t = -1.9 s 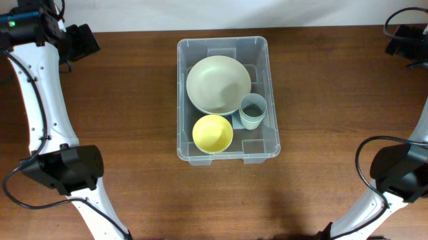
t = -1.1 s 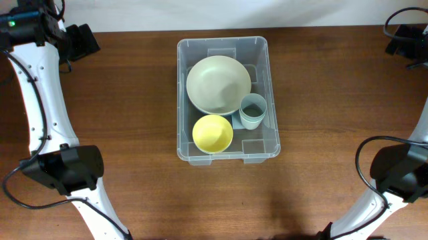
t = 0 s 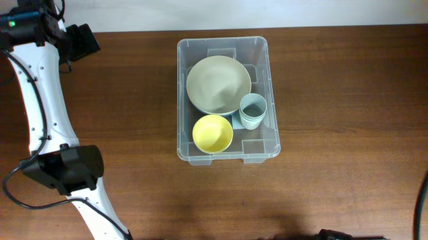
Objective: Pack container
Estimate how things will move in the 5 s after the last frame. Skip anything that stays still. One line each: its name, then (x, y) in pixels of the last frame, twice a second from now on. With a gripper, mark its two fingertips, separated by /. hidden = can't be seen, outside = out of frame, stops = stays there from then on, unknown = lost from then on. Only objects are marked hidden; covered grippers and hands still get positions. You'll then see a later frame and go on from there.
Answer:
robot's left gripper: (60, 63)/(93, 47) (60, 63)/(94, 47) (60, 63)/(94, 47) (60, 63)/(94, 47) (60, 63)/(94, 47) (60, 63)/(94, 47) (60, 63)/(94, 47) (60, 63)/(94, 47) (59, 63)/(93, 47) (1, 90)/(53, 65) outside/(40, 110)
robot's right gripper: outside (385, 117)/outside (335, 132)/(374, 138) (329, 136)/(367, 141) (316, 144)/(351, 147) stops

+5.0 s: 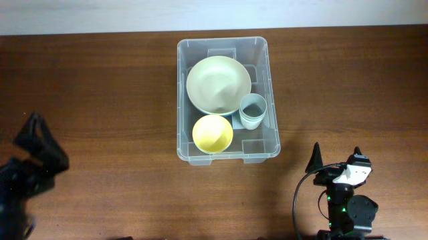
robot's left gripper: outside/(40, 110) (56, 122)/(94, 107) (77, 145)/(114, 135) (84, 151)/(118, 141) (91, 151)/(125, 143) (96, 158)/(129, 148) stops

